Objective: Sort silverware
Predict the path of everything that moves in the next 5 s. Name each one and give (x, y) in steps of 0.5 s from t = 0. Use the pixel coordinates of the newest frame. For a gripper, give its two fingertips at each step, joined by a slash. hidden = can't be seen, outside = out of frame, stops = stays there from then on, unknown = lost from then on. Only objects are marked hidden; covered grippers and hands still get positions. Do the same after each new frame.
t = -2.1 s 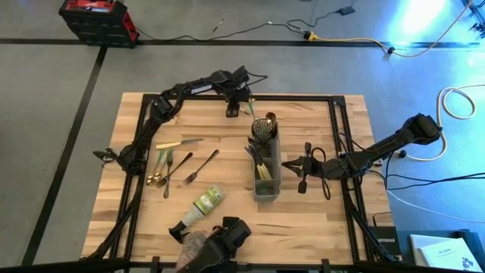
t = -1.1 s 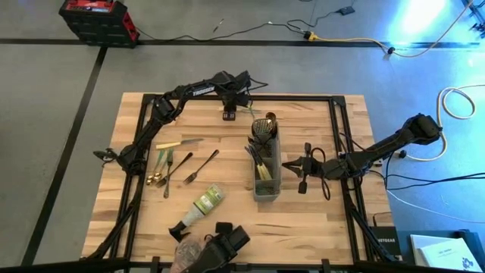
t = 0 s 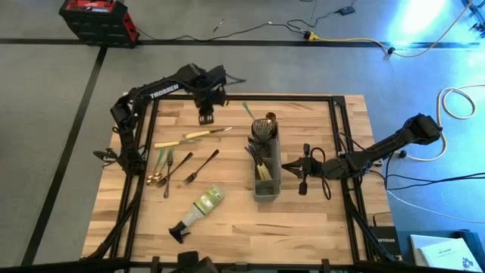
robot's left gripper: (208, 115)/(208, 116) (199, 124)/(201, 130) (200, 121)/(201, 129) (199, 127)/(201, 137) (195, 128)/(197, 138) (194, 129)/(195, 137) (194, 131)/(195, 137) (195, 134)/(195, 138) (195, 135)/(195, 137) (196, 138)/(197, 141) (198, 133)/(199, 136)

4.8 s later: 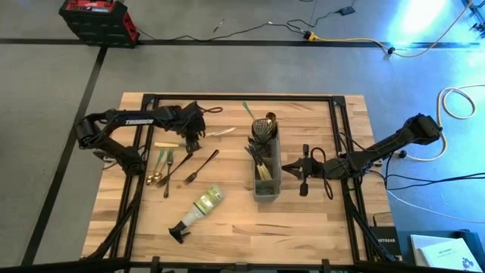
yellow-handled knife: (211, 134) (214, 123) (223, 113) (230, 123) (249, 146) (259, 156) (264, 160) stops
robot's left gripper: (197, 136)/(198, 139) (201, 128)/(202, 130) (214, 120)/(215, 123) (229, 136)/(228, 140) (252, 157)/(252, 161) (256, 162)/(257, 165) (264, 167)/(265, 171) (264, 165)/(265, 168) (264, 163)/(266, 170) (263, 160)/(266, 169) (251, 159)/(254, 168)

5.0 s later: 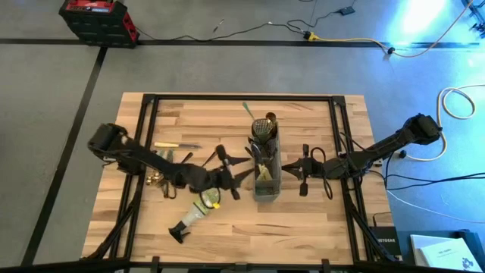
robot's left gripper: (251, 159)/(254, 168) (199, 136)/(204, 143) (174, 139)/(178, 146) (161, 137)/(161, 144) (165, 135)/(164, 142) (160, 135)/(160, 143) (165, 140)/(165, 147) (165, 142)/(165, 149) (165, 141)/(164, 147) stops

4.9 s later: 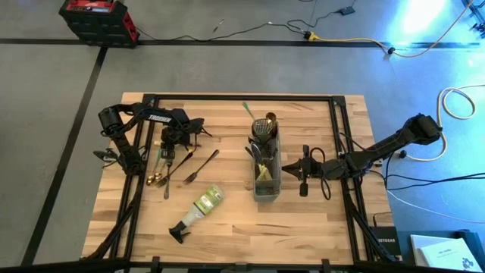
yellow-handled knife: (177, 144) (177, 144) (180, 142) (196, 135) (212, 128) (220, 135) (218, 140) stops
robot's left gripper: (164, 140)/(164, 144) (164, 141)/(164, 144) (165, 142)/(165, 144) (185, 136)/(185, 139) (201, 132)/(202, 134) (207, 126)/(208, 128) (203, 129)/(204, 131) (202, 135)/(203, 143) (203, 132)/(204, 144) stops

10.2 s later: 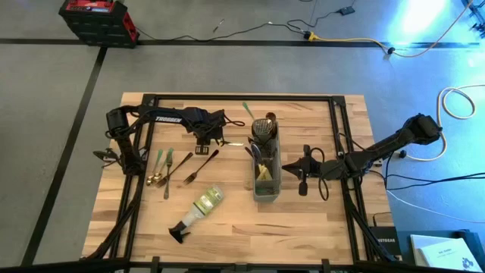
yellow-handled knife: (221, 143) (220, 142) (219, 142) (218, 142) (216, 142) (215, 143) (214, 143) (214, 143) stops
robot's left gripper: (207, 136)/(207, 140) (207, 137)/(207, 139) (207, 138)/(207, 140) (205, 138)/(205, 140) (201, 138)/(201, 141) (201, 140)/(201, 142) (201, 140)/(200, 143) (199, 138)/(199, 141) stops

